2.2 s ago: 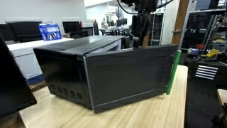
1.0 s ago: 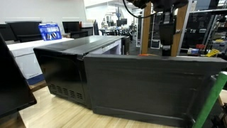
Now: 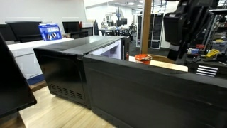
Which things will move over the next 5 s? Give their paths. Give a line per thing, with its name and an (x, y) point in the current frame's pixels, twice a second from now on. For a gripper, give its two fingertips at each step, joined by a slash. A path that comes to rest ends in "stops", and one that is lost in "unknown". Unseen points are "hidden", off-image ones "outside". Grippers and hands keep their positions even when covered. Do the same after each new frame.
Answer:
black two-finger robot gripper: (171, 61)/(180, 59) (159, 54)/(186, 52) (159, 43)/(204, 44) (162, 30)/(198, 33) (163, 28)/(193, 31) (157, 29)/(183, 32) (147, 27)/(168, 31) (148, 26)/(166, 31) (151, 27)/(162, 33) (155, 31)/(158, 37) (153, 35)/(151, 39)

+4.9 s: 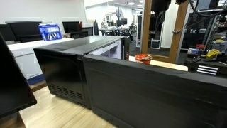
black two-finger robot gripper: (153, 34)/(152, 39) (154, 36)/(149, 39) (155, 38)/(149, 41) (154, 42)/(149, 46) (153, 47)/(149, 50) (151, 48)/(146, 51) (146, 47)/(142, 50) (142, 47)/(139, 49) (140, 48)/(137, 50) (140, 54)/(138, 55) (142, 58)/(140, 59)

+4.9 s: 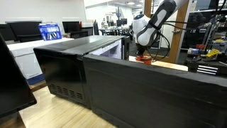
black two-finger robot gripper: (142, 58)/(140, 59) (144, 61)/(142, 62) (146, 67)/(145, 67) (149, 73)/(148, 74) (152, 79)/(150, 79) (155, 84)/(154, 85) (154, 83)/(154, 84) (147, 84)/(148, 85) (140, 81)/(141, 82) (139, 81)/(140, 82) (141, 87)/(142, 88)

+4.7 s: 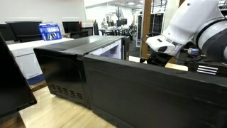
black two-finger robot gripper: (140, 85)/(142, 86) (141, 89)/(143, 89) (139, 85)/(141, 86) (137, 81)/(139, 81) (137, 80)/(138, 80) (138, 82)/(139, 83) (136, 82)/(137, 82) (134, 81)/(135, 82) (132, 81)/(134, 82) (132, 77)/(133, 78) (131, 70)/(133, 70)

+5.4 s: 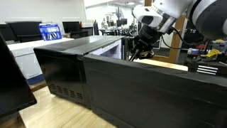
orange instant noodle bowl: hidden hidden hidden hidden hidden hidden hidden hidden hidden (122, 63) (121, 56)
black two-finger robot gripper: (130, 61)/(131, 62) (136, 72)/(149, 77) (133, 73)/(147, 79) (128, 73)/(145, 80) (124, 75)/(142, 82) (122, 82)/(138, 89) (120, 80)/(136, 88) (125, 84)/(137, 90) (126, 82)/(136, 86) (123, 66)/(132, 72) (125, 55)/(133, 61)

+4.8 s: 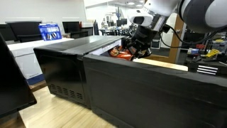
orange instant noodle bowl: (121, 55) (122, 57) (122, 59) (118, 62) hidden hidden hidden hidden hidden hidden hidden
black two-finger robot gripper: (124, 54)/(132, 61) (126, 55)/(134, 62) (126, 57)/(134, 63) (123, 62)/(131, 67) (118, 65)/(127, 70) (113, 64)/(127, 69) (111, 64)/(131, 70) (113, 64)/(133, 71) (114, 66)/(134, 72) (116, 67)/(135, 72) (115, 69)/(133, 74)

